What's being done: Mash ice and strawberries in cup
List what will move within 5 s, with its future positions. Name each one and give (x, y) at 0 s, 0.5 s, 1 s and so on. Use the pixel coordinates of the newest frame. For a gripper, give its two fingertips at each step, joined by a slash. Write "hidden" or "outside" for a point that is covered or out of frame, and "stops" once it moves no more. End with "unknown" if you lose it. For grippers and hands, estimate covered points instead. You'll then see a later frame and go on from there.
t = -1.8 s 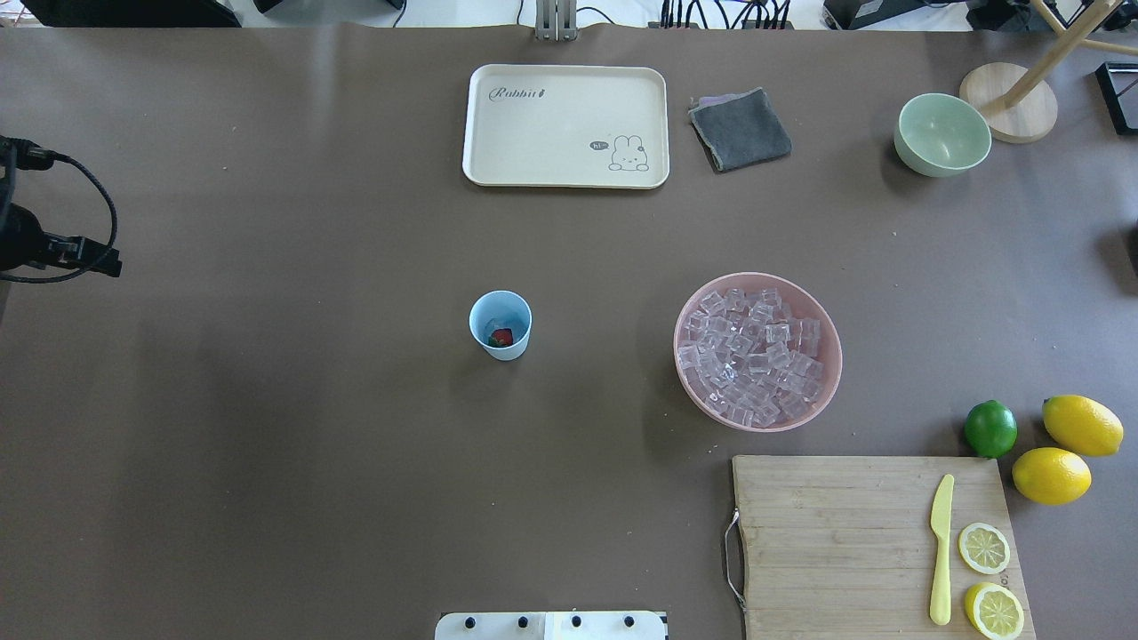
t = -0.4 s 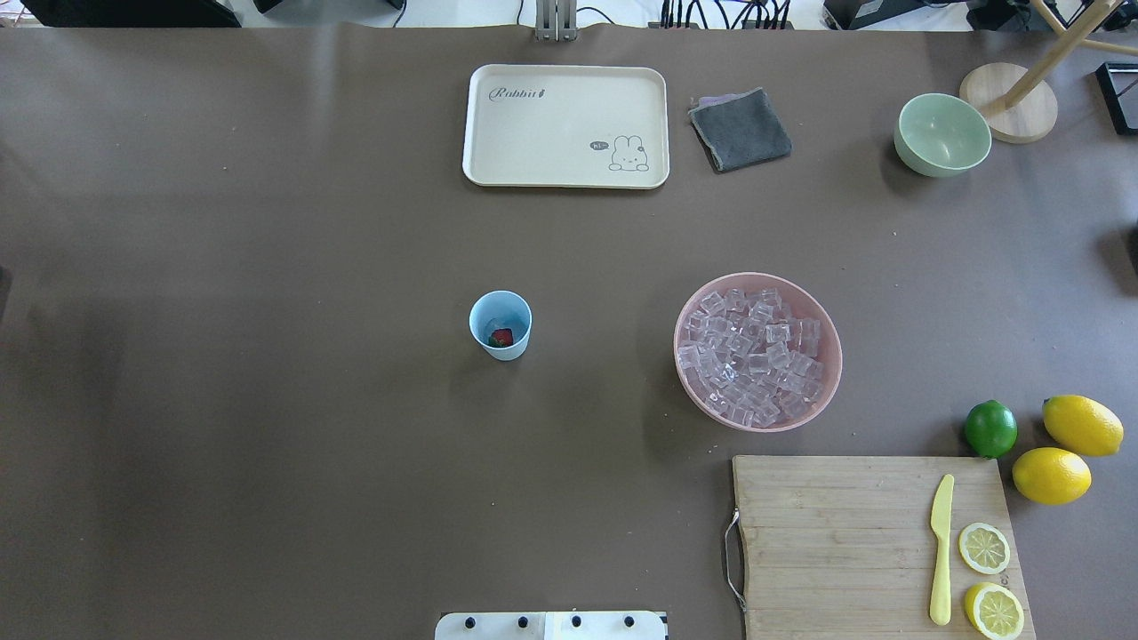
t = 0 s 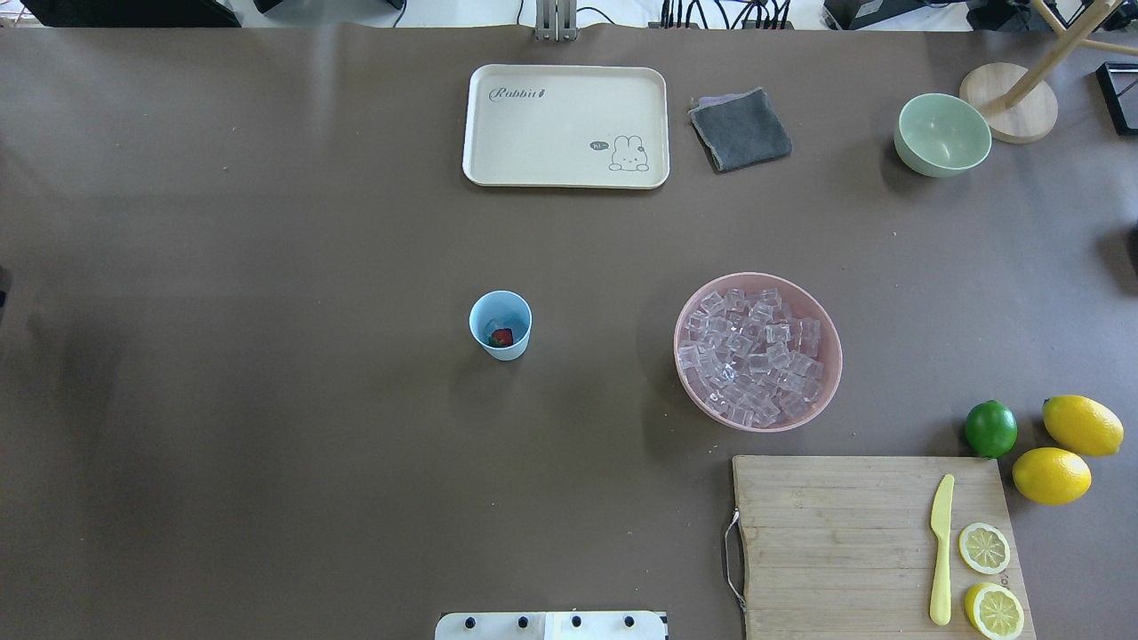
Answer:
steel muddler with black tip: hidden hidden (1, 296) (16, 291) (124, 237) (332, 136) (419, 136) (500, 184) (493, 188) (488, 203) (493, 248)
robot's left gripper: outside outside/(4, 309) outside (12, 279)/(29, 281) (140, 183)/(155, 187) (345, 108)/(359, 116) (450, 98)/(464, 108) (495, 153)/(510, 164) (478, 150)/(492, 163) (486, 182)/(500, 196) (489, 233)/(501, 247)

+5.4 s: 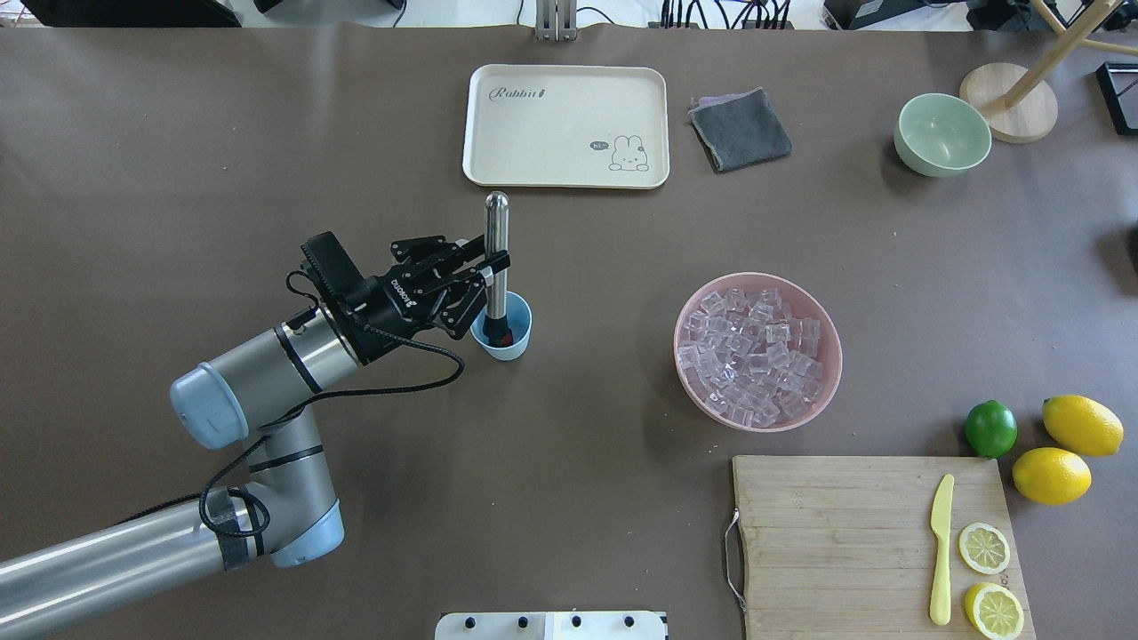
steel muddler with black tip: (496, 267) (501, 252) (497, 221) (421, 189) (196, 200) (51, 288) (5, 295) (13, 303) (23, 311) stops
robot's left gripper: (495, 236)/(508, 251) (496, 223)/(509, 237) (499, 222)/(513, 237) (436, 150)/(450, 163) (194, 167)/(206, 168) (59, 265)/(73, 263) (2, 285)/(17, 286) outside/(1, 261) outside outside outside

